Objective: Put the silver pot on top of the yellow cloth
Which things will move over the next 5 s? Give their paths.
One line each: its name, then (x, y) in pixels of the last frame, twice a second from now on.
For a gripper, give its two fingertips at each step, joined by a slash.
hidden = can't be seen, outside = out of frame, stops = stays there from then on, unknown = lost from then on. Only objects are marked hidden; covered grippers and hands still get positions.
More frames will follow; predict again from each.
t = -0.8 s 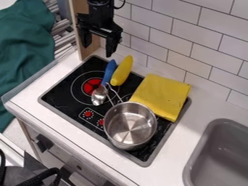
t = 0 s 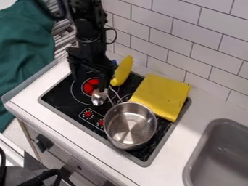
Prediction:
silver pot: (130, 124) (130, 124) (130, 124) (130, 125) (133, 123) (139, 119) (155, 110) (172, 101) (164, 91) (152, 83) (154, 83)
black robot gripper: (76, 79)/(102, 92) (103, 106)/(130, 121) (123, 127)/(149, 141) (132, 139)/(153, 148) (143, 135)/(157, 141) (156, 126)/(164, 131) (174, 116)/(181, 120) (192, 106)/(199, 109) (183, 96)/(190, 99) (170, 88)/(177, 91) (172, 90)/(179, 92)

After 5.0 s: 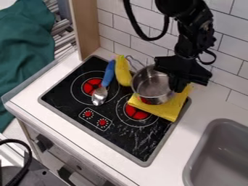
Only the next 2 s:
silver pot: (154, 83) (156, 85) (158, 88) (160, 90) (160, 91)
yellow toy banana: (123, 71) (123, 69) (127, 63) (131, 64) (134, 68)
black robot gripper: (172, 90)/(179, 92) (174, 91)/(181, 94) (173, 89)/(185, 93) (157, 87)/(176, 95) (132, 85)/(160, 97)

